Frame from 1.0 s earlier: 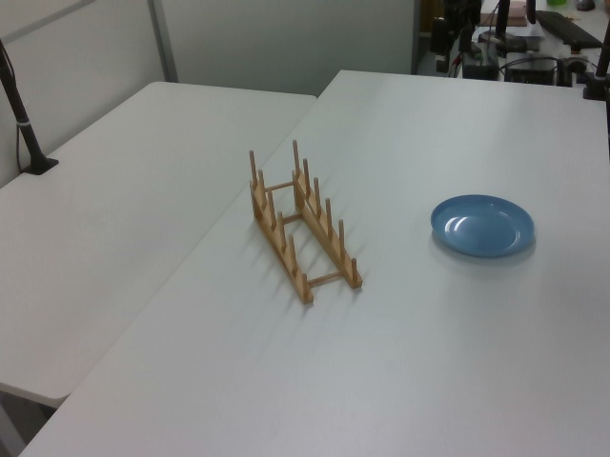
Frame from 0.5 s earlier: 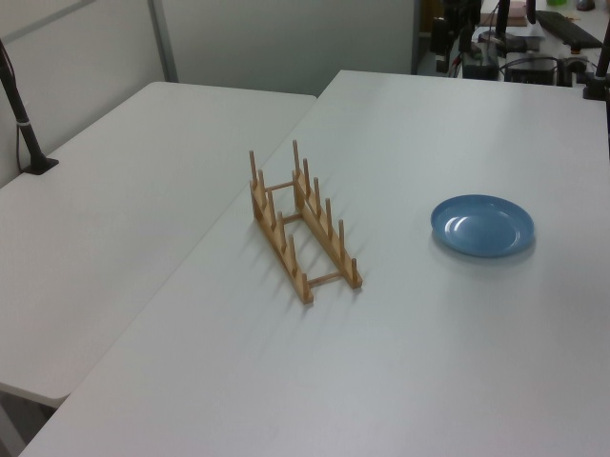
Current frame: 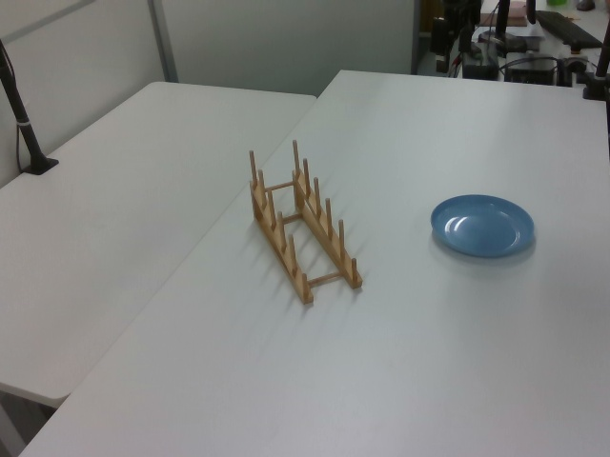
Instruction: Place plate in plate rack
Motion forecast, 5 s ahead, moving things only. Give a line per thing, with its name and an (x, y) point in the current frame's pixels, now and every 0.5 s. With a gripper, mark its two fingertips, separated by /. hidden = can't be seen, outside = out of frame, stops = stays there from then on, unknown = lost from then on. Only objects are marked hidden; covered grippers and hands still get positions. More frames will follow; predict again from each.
blue plate: (482, 226) (482, 226) (482, 226) (482, 226) (482, 226) (470, 218) (443, 183) (386, 136) (322, 123) (299, 131) (295, 148)
gripper: (464, 53)/(443, 72) (461, 66)/(452, 87) (461, 125)/(466, 145) (468, 176)/(473, 191) (470, 195)/(473, 203) (466, 196)/(466, 197) (442, 143)/(443, 145) (396, 94)/(396, 95) (348, 84)/(347, 86) (329, 90)/(328, 91) (327, 108)/(326, 110)

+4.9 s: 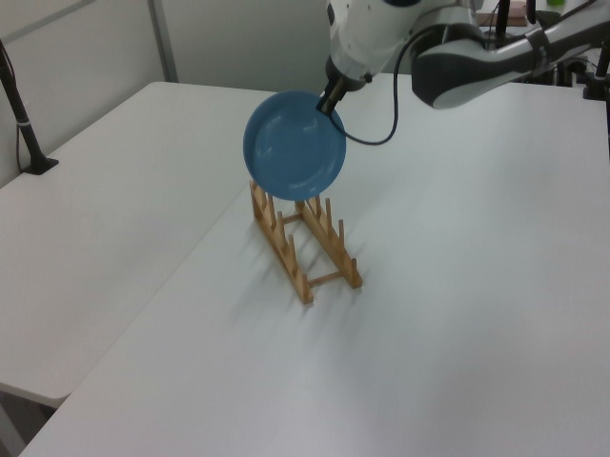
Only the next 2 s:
blue plate: (295, 146) (297, 160) (299, 184) (299, 190) (298, 190)
gripper: (327, 104)/(326, 106) (328, 117)/(327, 120) (326, 117)/(322, 126) (331, 109)/(315, 134) (367, 88)/(340, 113)

